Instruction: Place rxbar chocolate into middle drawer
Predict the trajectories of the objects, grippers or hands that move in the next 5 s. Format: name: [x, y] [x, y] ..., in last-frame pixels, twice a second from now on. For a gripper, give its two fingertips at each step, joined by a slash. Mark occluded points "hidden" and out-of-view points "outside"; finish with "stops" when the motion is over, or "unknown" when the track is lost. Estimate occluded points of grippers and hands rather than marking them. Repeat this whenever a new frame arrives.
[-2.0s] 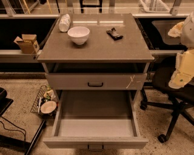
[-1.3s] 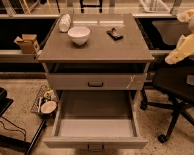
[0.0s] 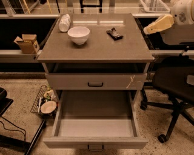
robot gripper with yellow fingers: [145, 31]/[157, 20] [134, 29]/[143, 22] [126, 30]/[134, 24] [118, 32]/[125, 27] [112, 34]/[119, 29] [106, 37]/[114, 31] [105, 41]/[112, 33] [106, 40]/[113, 33] [107, 39]/[114, 33] [109, 38]/[114, 34] [114, 34]/[117, 31]

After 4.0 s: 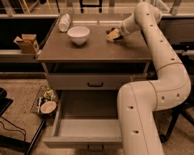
black rxbar chocolate bar: [115, 34] [113, 35] [116, 32] [121, 29] [126, 32] [125, 33] [124, 35] [122, 38] [118, 41] [124, 46] [131, 59]
robot gripper with yellow fingers: [107, 39]/[114, 33] [109, 38]/[114, 34] [114, 34]/[117, 31] [119, 32]/[122, 29] [123, 34]/[127, 31] [121, 36]/[125, 32] [120, 38]/[124, 34] [118, 40]/[122, 37] [114, 44]/[118, 40] [120, 48]/[124, 45] [128, 61]/[131, 58]

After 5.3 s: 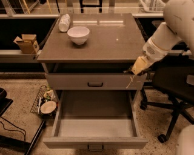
black rxbar chocolate bar: [137, 71] [132, 76] [127, 81] [123, 88] [120, 98] [117, 108] [116, 112] [115, 112] [115, 112] [114, 116] [113, 119]
robot gripper with yellow fingers: [134, 73]/[137, 69] [129, 78]/[132, 74] [124, 83]/[127, 80] [120, 90]/[123, 86] [117, 100]/[119, 96] [113, 110]/[116, 107] [112, 113]/[115, 110] [112, 113]/[115, 110] [111, 113]/[114, 109] [112, 113]/[114, 109] [113, 112]/[115, 109]

